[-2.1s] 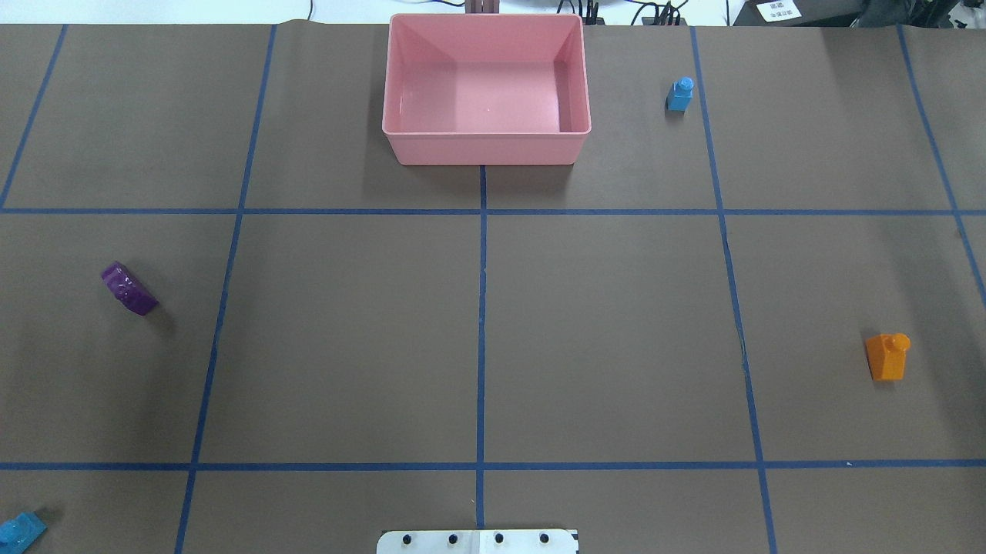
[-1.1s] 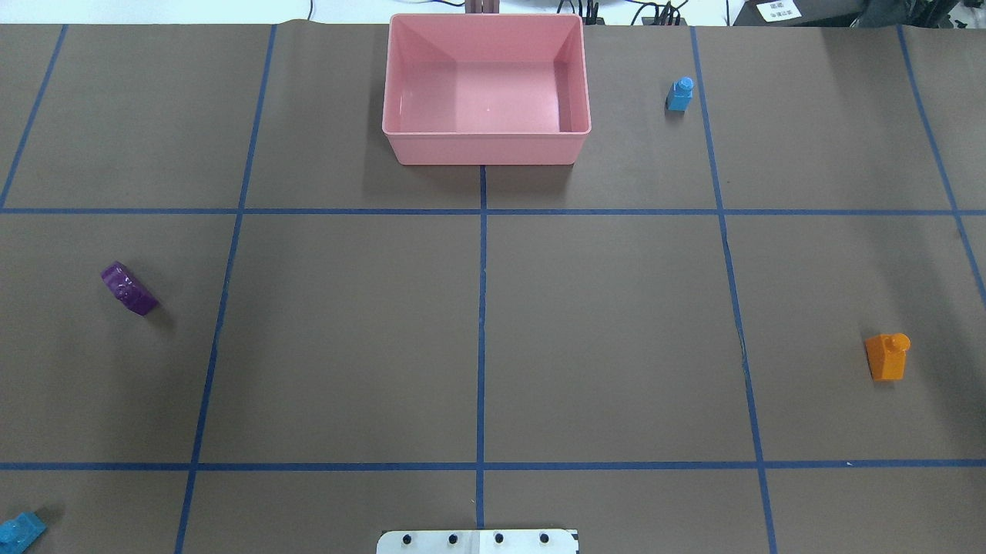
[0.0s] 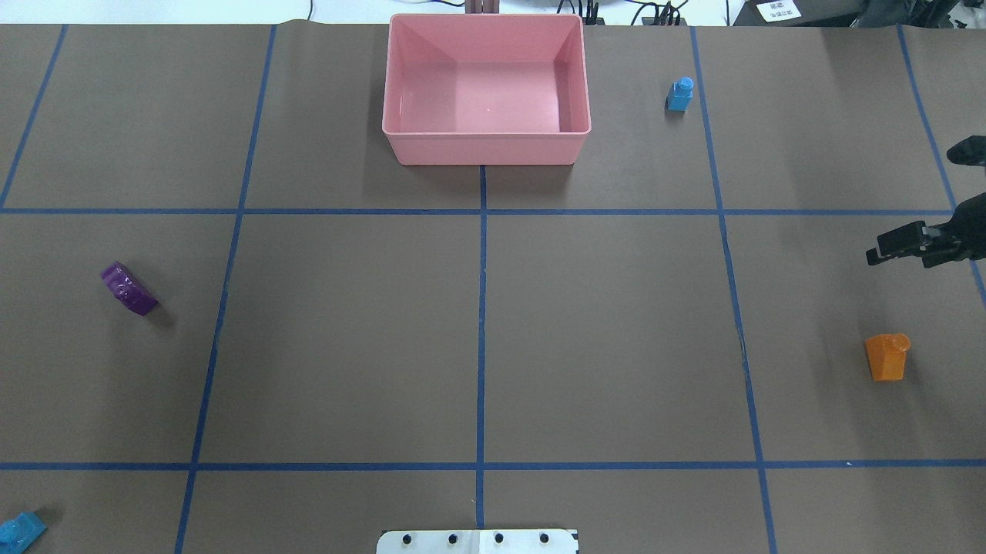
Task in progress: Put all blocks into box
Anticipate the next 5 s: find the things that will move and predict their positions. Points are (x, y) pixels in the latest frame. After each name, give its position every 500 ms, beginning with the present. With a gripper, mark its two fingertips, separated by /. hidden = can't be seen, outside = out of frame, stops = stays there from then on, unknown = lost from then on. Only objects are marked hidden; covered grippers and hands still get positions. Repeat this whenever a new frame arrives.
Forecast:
orange block: (887, 357) (887, 357) (887, 357) (887, 357) (903, 333) (914, 284) (886, 216) (826, 140) (760, 86) (707, 58) (658, 38)
robot's left gripper: outside outside outside outside outside outside outside/(51, 196) (43, 259)/(101, 229) (86, 289)/(141, 259) (94, 303)/(149, 274) (113, 301)/(142, 286)
robot's right gripper: (869, 257)/(920, 259) (857, 314)/(908, 314) (856, 349)/(909, 344) (864, 356)/(904, 353) (890, 331)/(910, 331) (913, 283)/(933, 286) (876, 193)/(899, 199) (806, 124)/(832, 131) (744, 79)/(772, 86) (689, 51)/(717, 58) (645, 28)/(672, 33)

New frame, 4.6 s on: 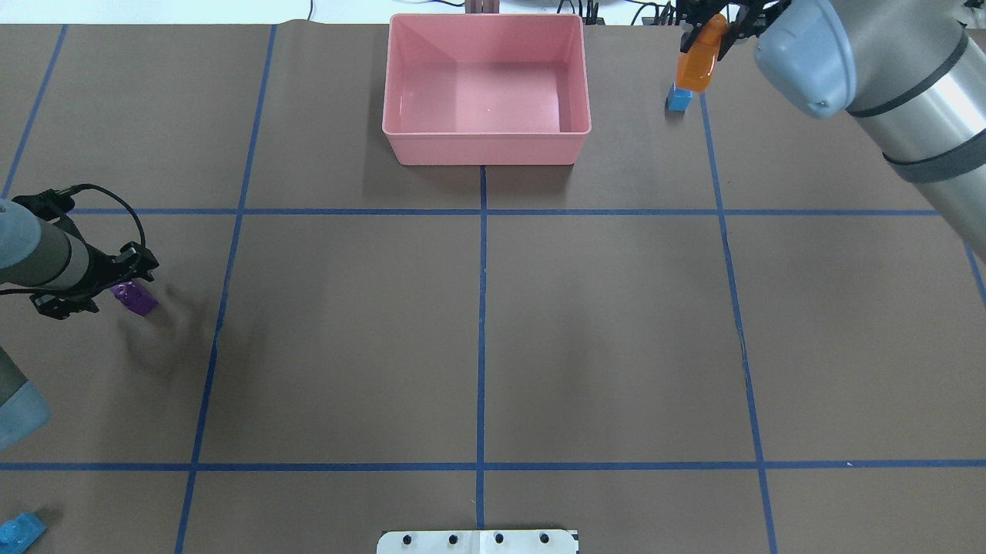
orange block: (699, 54) (651, 35) (603, 17) (569, 28) (548, 68) (528, 108) stops
purple block: (129, 288) (131, 288) (132, 288) (141, 247) (157, 168) (174, 89) (264, 73) (354, 58) (444, 42) (456, 84) (462, 107)
robot's left gripper: (95, 304)/(149, 275) (118, 299)/(139, 288) (128, 298)/(148, 287) (128, 268)/(149, 255) (137, 184)/(158, 170) (169, 96)/(191, 81) (300, 32)/(320, 13) (413, 38)/(431, 21) (434, 50)/(450, 35) (445, 74)/(460, 60) (433, 84)/(472, 49)
robot's right gripper: (682, 48)/(710, 54) (641, 24)/(668, 30) outside/(614, 1) (550, 12)/(571, 15) (528, 68)/(549, 69) (515, 49)/(565, 52) outside (686, 7)/outside (701, 52)/(753, 42) (681, 96)/(729, 85) (668, 94)/(716, 85)

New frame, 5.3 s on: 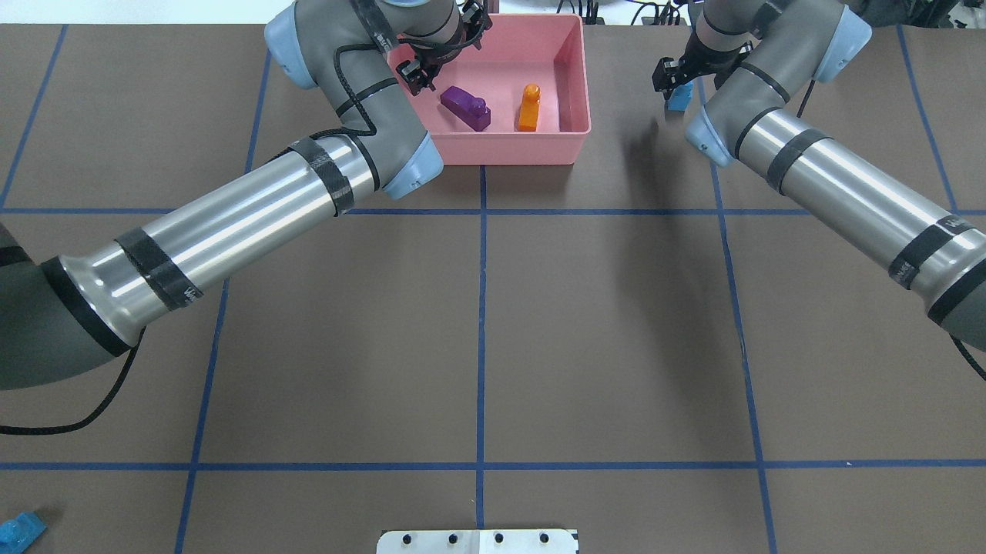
small blue block: (679, 94) (679, 94) (679, 94) (682, 62) (641, 47) (581, 43) (527, 42) (484, 99) stops
robot's left gripper: (432, 84)/(474, 47) (434, 72)/(481, 37) (355, 66)/(414, 40) (224, 107)/(290, 91) (105, 156)/(177, 154) outside/(72, 228) outside/(7, 285) outside outside outside outside/(10, 504)
robot's right gripper: (666, 96)/(713, 87) (666, 107)/(704, 99) (673, 107)/(696, 102) (673, 77)/(691, 74) (650, 25)/(671, 25) (565, 24)/(587, 27) (514, 51)/(535, 54) (495, 42)/(544, 49) (505, 43)/(566, 51) (596, 83)/(659, 86) (706, 121)/(771, 118)

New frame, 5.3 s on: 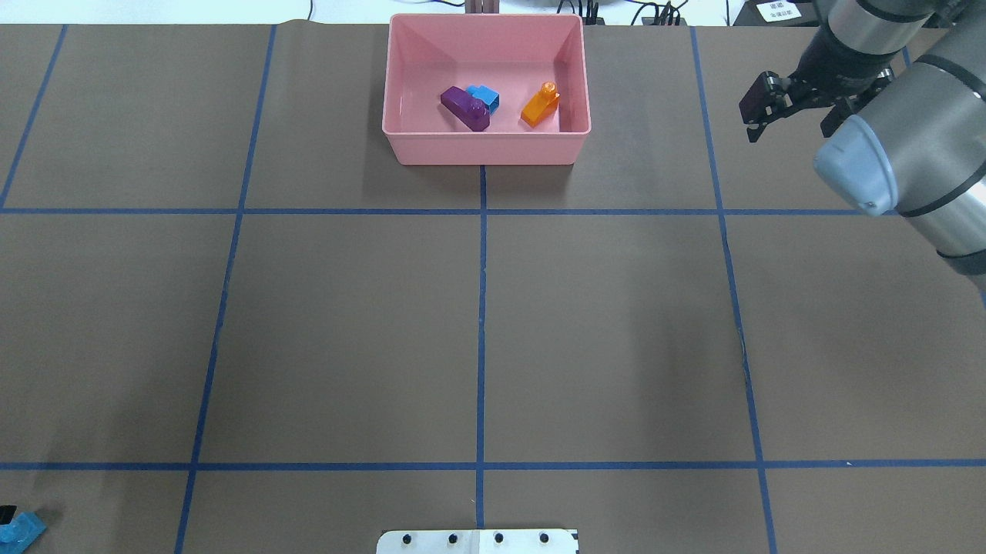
long blue block: (11, 539) (11, 539) (11, 539) (10, 539) (10, 540) (23, 531) (68, 501) (114, 471) (158, 404) (201, 301) (262, 211)
robot's left gripper: outside/(11, 513) outside/(12, 528) outside/(12, 540) outside/(15, 552) outside outside outside (85, 500)/(100, 502) (152, 396)/(166, 394) (191, 289)/(206, 283) (252, 206)/(268, 196)
robot's right gripper: (754, 139)/(822, 134) (835, 166)/(906, 155) (908, 200)/(978, 183) (969, 243)/outside outside outside outside outside outside outside outside

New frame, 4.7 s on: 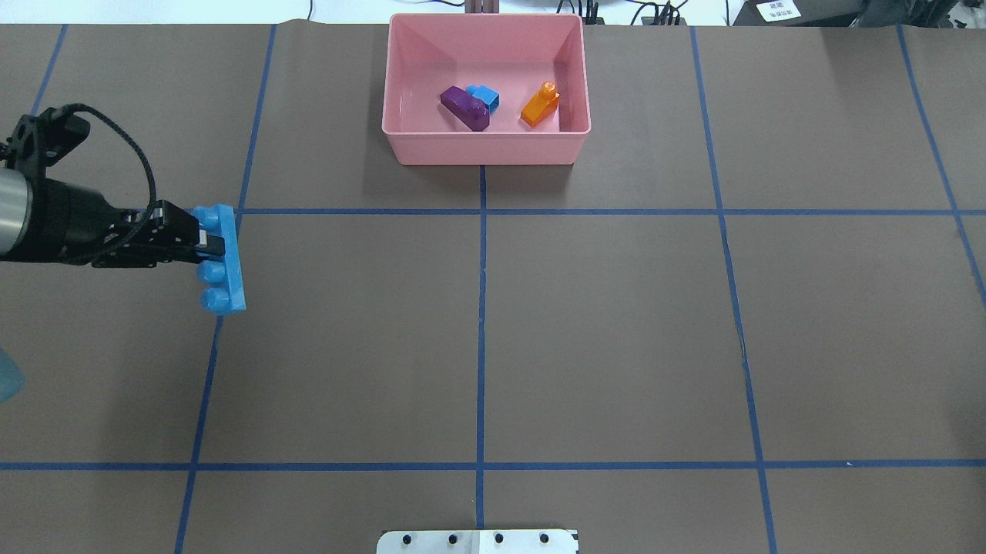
long blue block: (219, 259) (298, 177) (400, 99) (481, 45) (487, 72) (493, 99) stops
robot's left gripper: (212, 253)/(227, 245) (279, 174)/(294, 163) (389, 65)/(404, 49) (466, 23)/(480, 7) (477, 53)/(490, 39) (483, 68)/(501, 48) (474, 75)/(514, 32) (477, 72)/(517, 29) (480, 75)/(521, 32) (487, 84)/(528, 41) (495, 87)/(536, 45)

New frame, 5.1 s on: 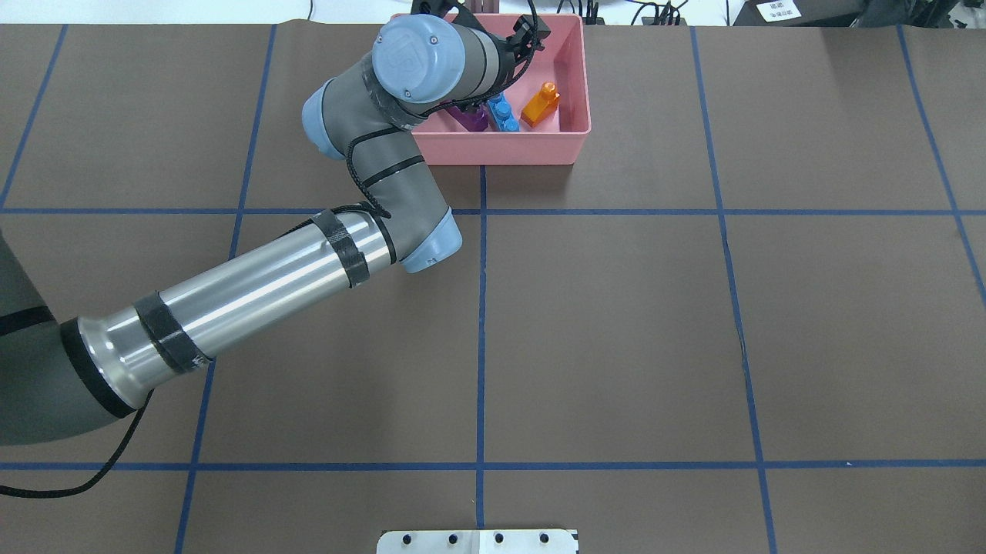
green block: hidden hidden hidden hidden hidden (842, 49) (654, 28) (538, 31) (515, 87) (541, 129) (541, 129)
robot's left gripper: (495, 89)/(537, 46) (500, 97)/(541, 55) (491, 104)/(531, 62) (465, 110)/(503, 68) (373, 79)/(412, 37) (233, 39)/(285, 11) (107, 54)/(171, 51) (34, 88)/(101, 96) (5, 107)/(73, 120) outside/(4, 129) outside
robot's right gripper: outside outside outside outside outside (782, 44)/(807, 41) (604, 23)/(626, 23) (518, 24)/(539, 24) (489, 26)/(535, 27) (560, 13)/(624, 8) (780, 59)/(842, 43)

